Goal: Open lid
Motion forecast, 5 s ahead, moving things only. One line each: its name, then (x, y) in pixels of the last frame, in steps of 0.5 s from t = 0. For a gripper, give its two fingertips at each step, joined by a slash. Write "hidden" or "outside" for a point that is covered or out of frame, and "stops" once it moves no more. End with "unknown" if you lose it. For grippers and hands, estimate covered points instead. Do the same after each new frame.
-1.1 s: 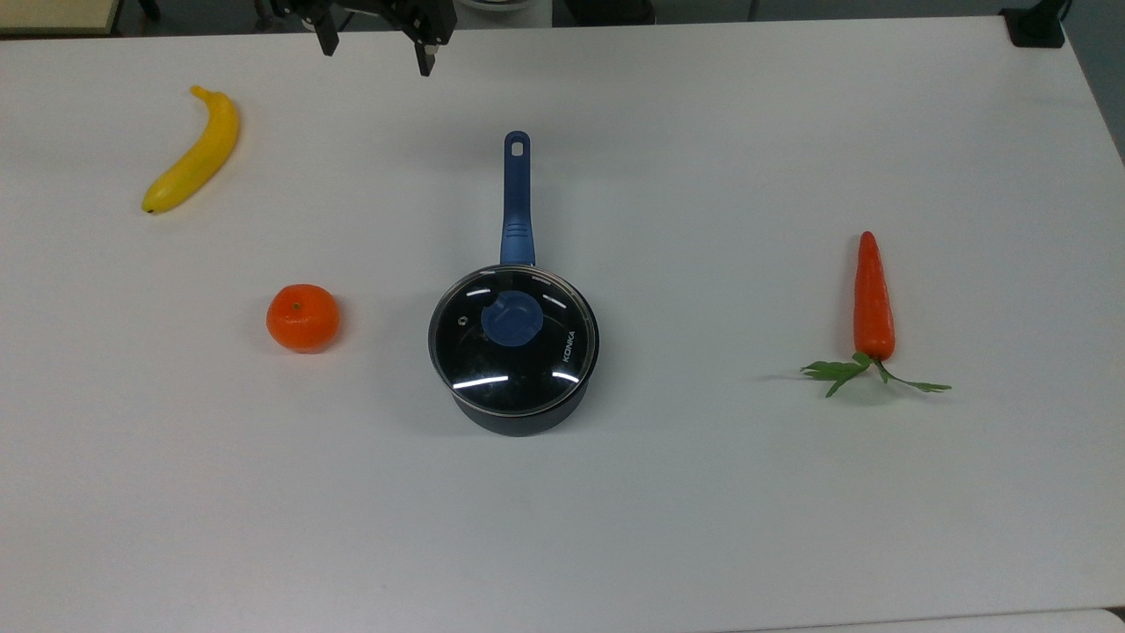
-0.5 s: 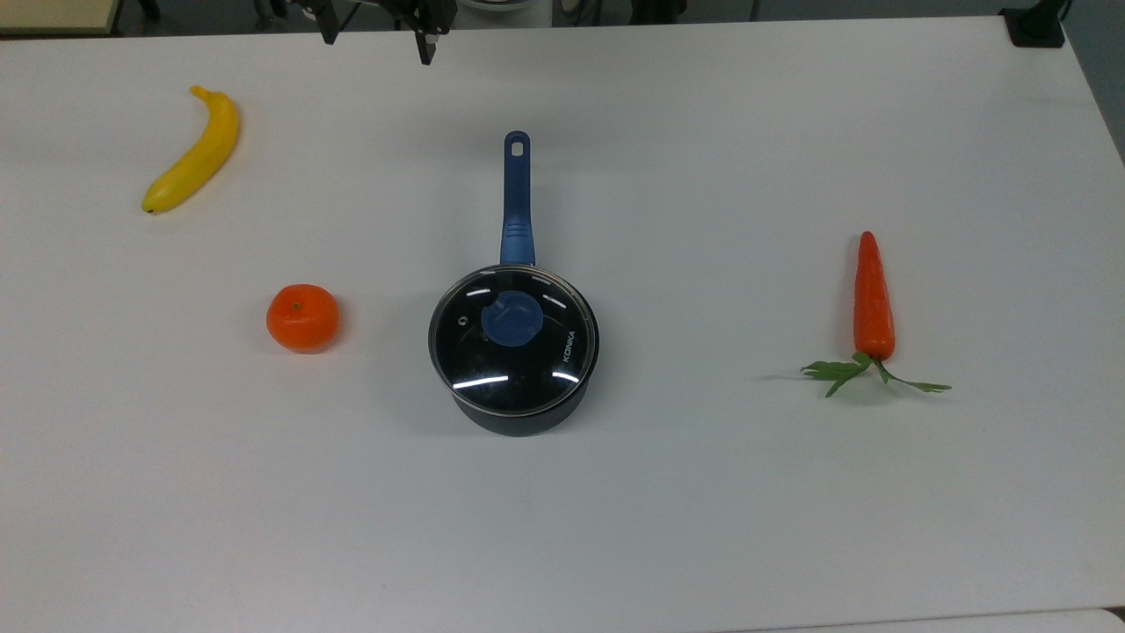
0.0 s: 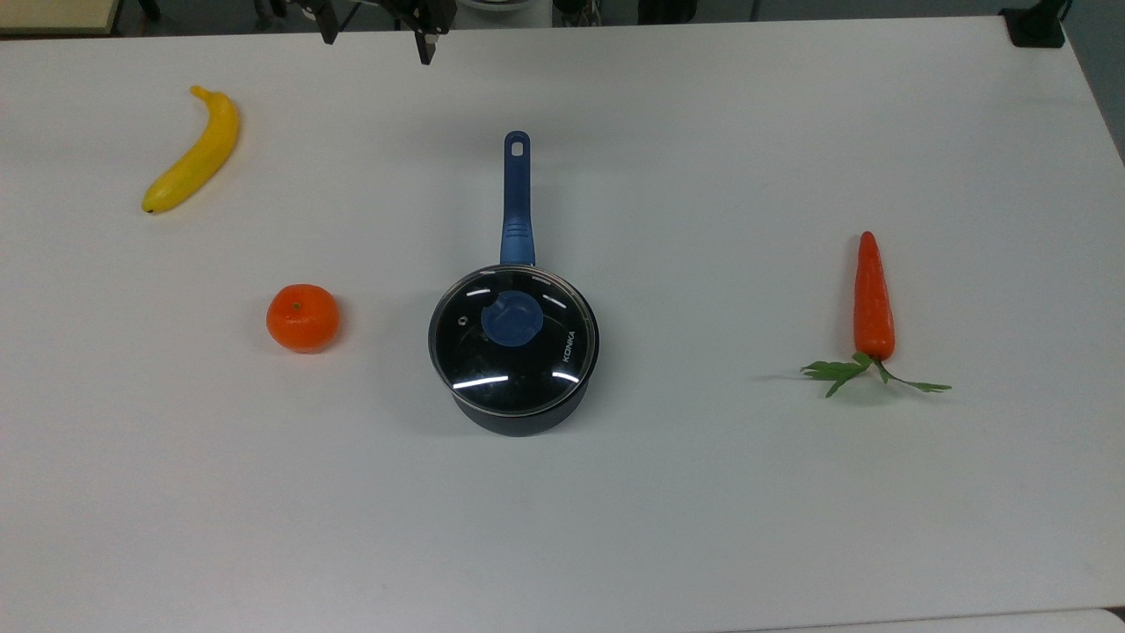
glass lid with blue knob: (513, 339) (513, 339) (513, 339) (513, 339) (513, 339) (513, 339) (513, 339) (506, 335) (494, 331) (480, 310) (437, 256)
gripper: (338, 41)/(426, 59) (338, 40)/(425, 59) (343, 62)/(418, 98) (412, 180)/(466, 233) (444, 246)/(502, 297) (475, 270)/(536, 319) (480, 282)/(541, 331) (479, 291)/(535, 337) (483, 306)/(520, 337) (479, 301)/(517, 332) (427, 224)/(467, 254)

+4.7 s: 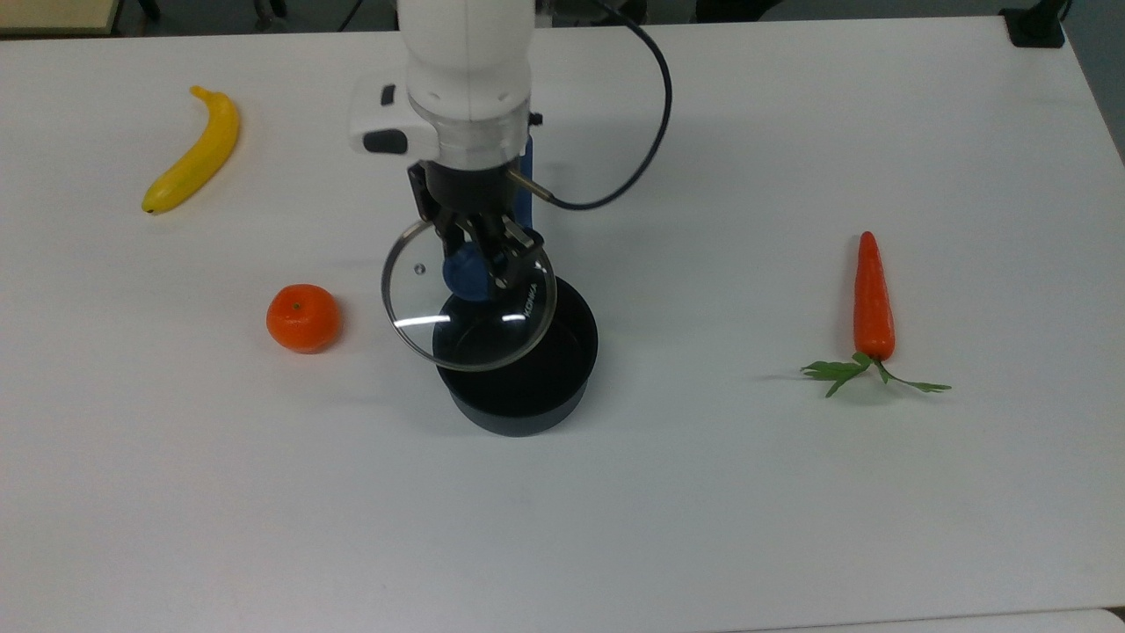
glass lid with blue knob: (469, 290) (406, 224) (368, 199) (325, 177) (331, 190) (339, 206) (346, 216) (372, 238) stops
gripper: (459, 263)/(498, 295) (389, 194)/(429, 223) (348, 179)/(389, 204) (305, 158)/(345, 180) (314, 174)/(354, 195) (323, 188)/(360, 207) (334, 194)/(372, 213) (339, 201)/(376, 221) (340, 203)/(377, 222) (338, 201)/(383, 223) (314, 132)/(390, 159)

